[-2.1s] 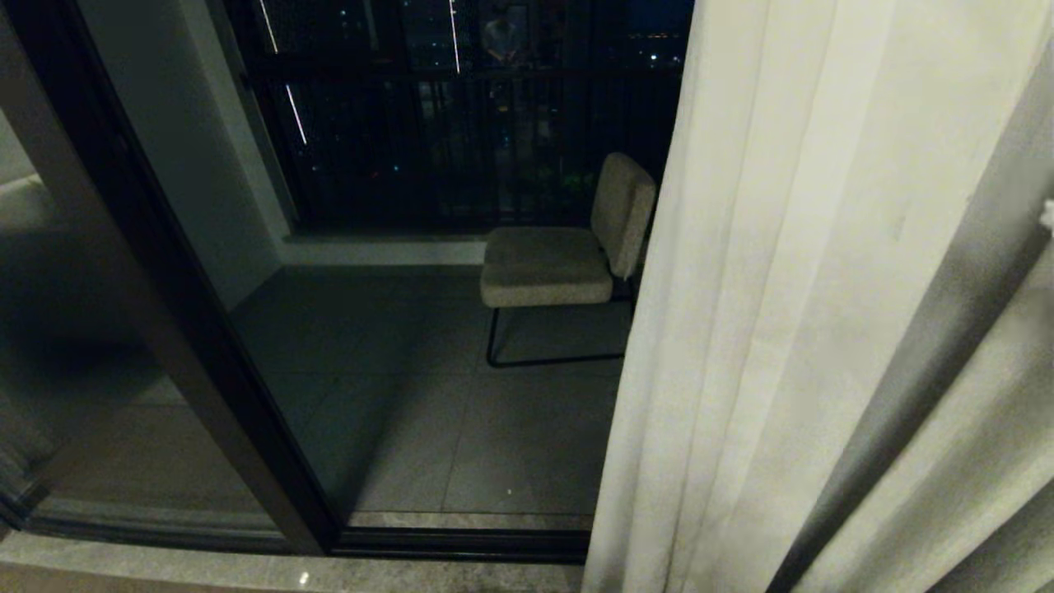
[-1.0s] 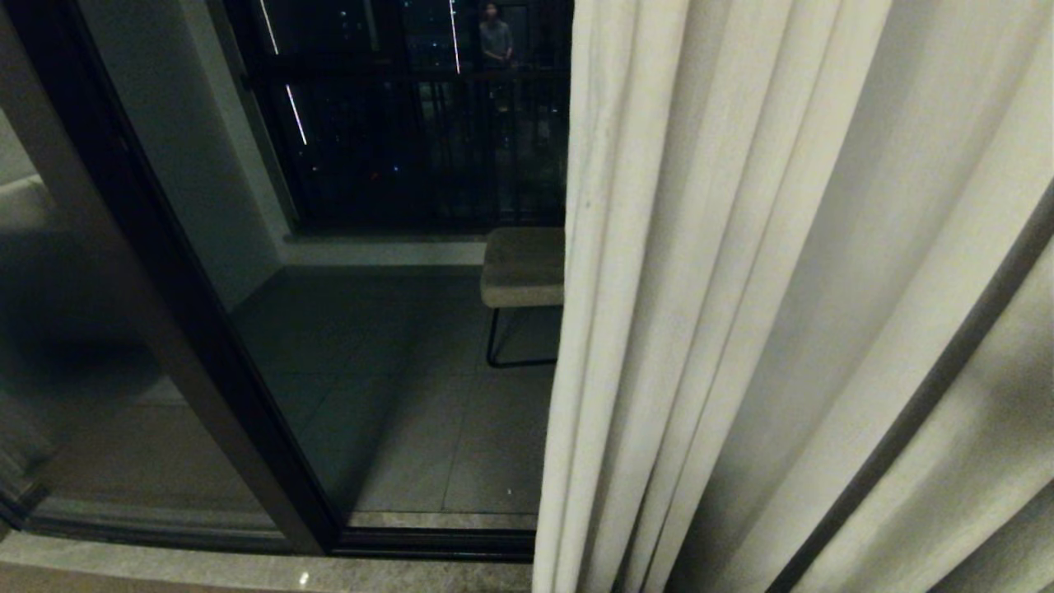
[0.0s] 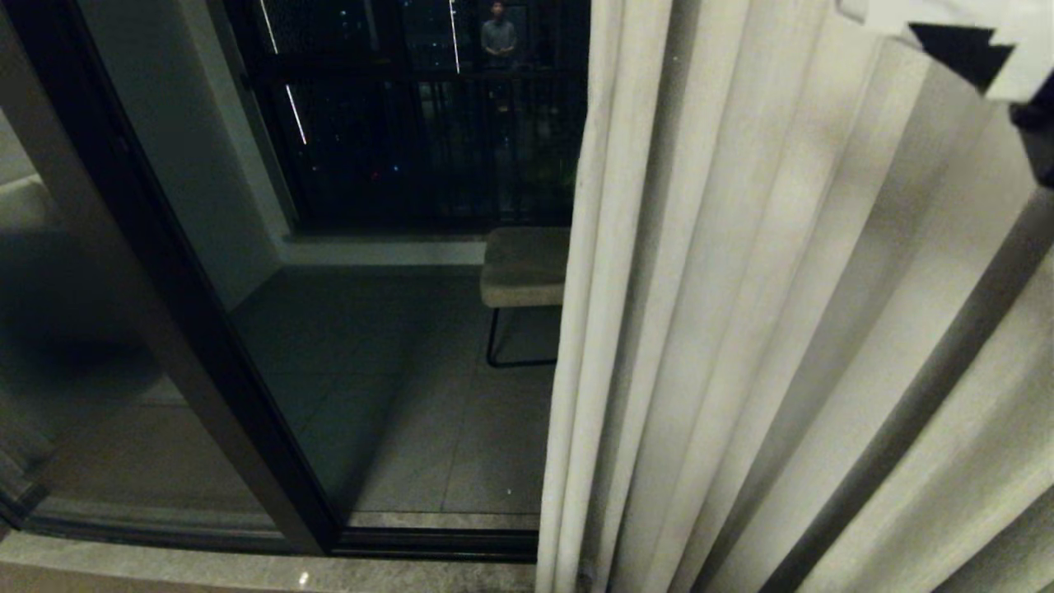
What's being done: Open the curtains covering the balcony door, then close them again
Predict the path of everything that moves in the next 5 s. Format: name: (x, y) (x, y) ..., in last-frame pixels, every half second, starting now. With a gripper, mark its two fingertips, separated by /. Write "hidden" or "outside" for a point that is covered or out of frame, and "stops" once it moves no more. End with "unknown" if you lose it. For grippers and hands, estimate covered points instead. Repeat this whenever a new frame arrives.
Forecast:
white sheer curtain: (754, 278) (767, 277) (772, 277) (768, 278) (764, 280) (769, 278) (790, 277) (830, 283) (868, 298) (882, 311) (892, 325)
right gripper: (837, 8)/(850, 0) outside outside outside (553, 48)/(568, 26) (594, 37)/(608, 18) (680, 15)/(692, 2) (791, 8)/(801, 0) (885, 7)/(895, 0) outside outside

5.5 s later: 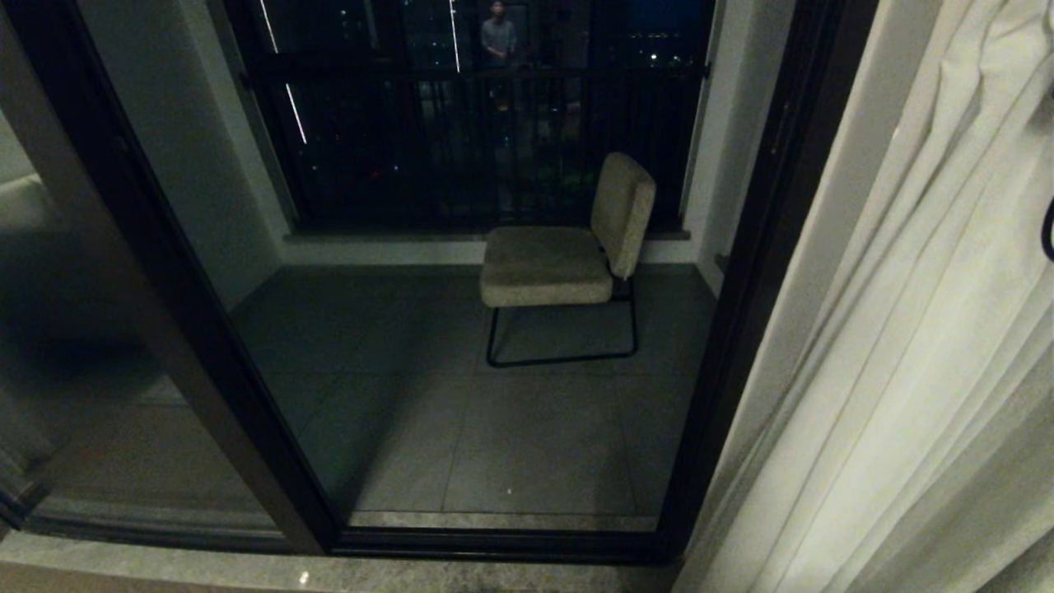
white sheer curtain: (902, 339) (916, 336) (926, 336) (910, 309) (854, 282) (784, 281) (748, 282) (756, 275) (781, 270) (805, 267) (802, 270)

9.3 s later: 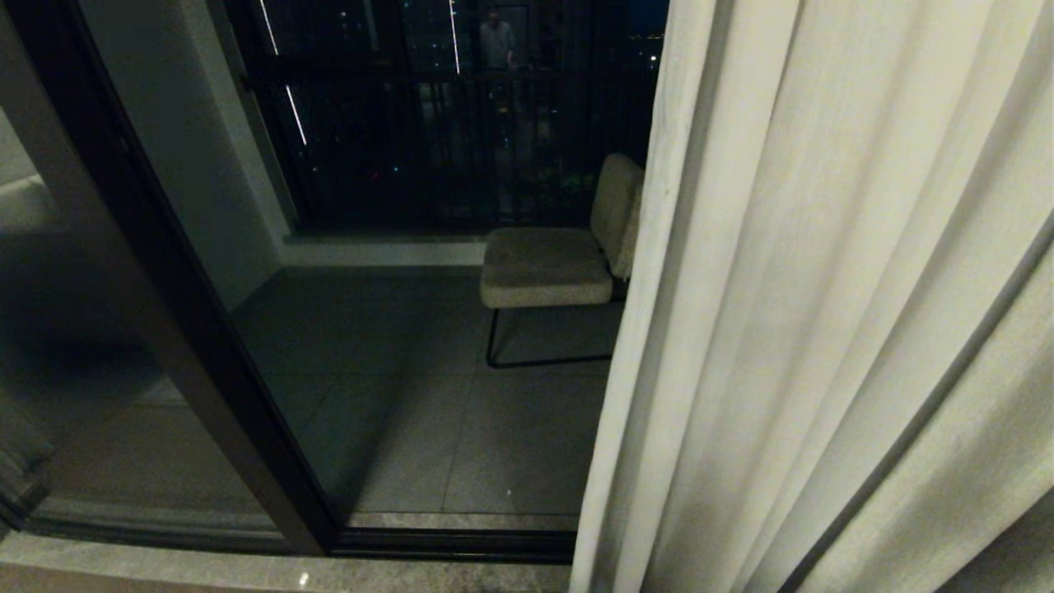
white sheer curtain: (797, 272) (824, 277) (860, 290) (872, 296) (871, 296) (871, 296) (871, 296) (870, 296) (865, 295) stops
right gripper: outside outside outside outside outside outside outside (929, 80)/(935, 64) (833, 30)/(840, 13) (818, 19)/(825, 4) (823, 14)/(830, 2)

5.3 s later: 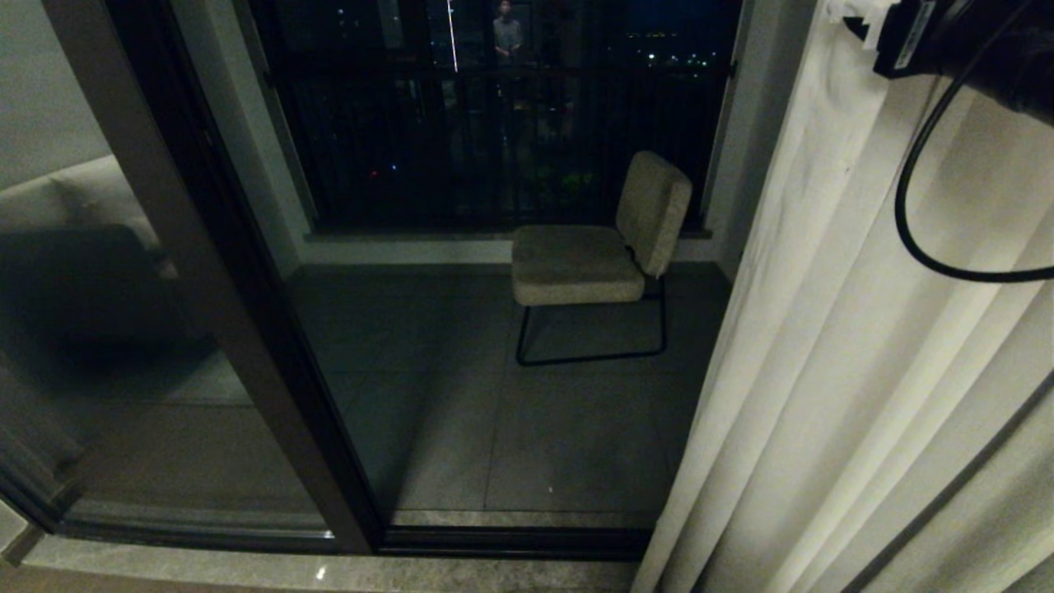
white sheer curtain: (861, 296) (873, 310) (884, 324) (898, 340) (924, 365) (949, 396) (967, 435) (971, 446) (972, 449) (971, 444) (971, 437)

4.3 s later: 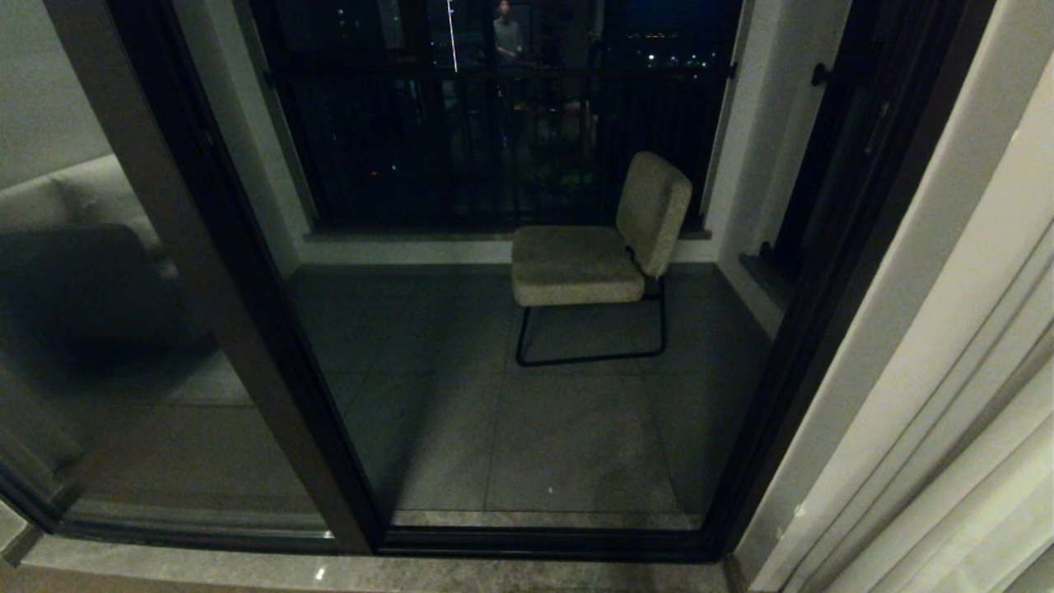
white sheer curtain: (972, 446) (971, 440) (971, 434) (970, 428) (964, 417) (948, 390) (937, 378) stops

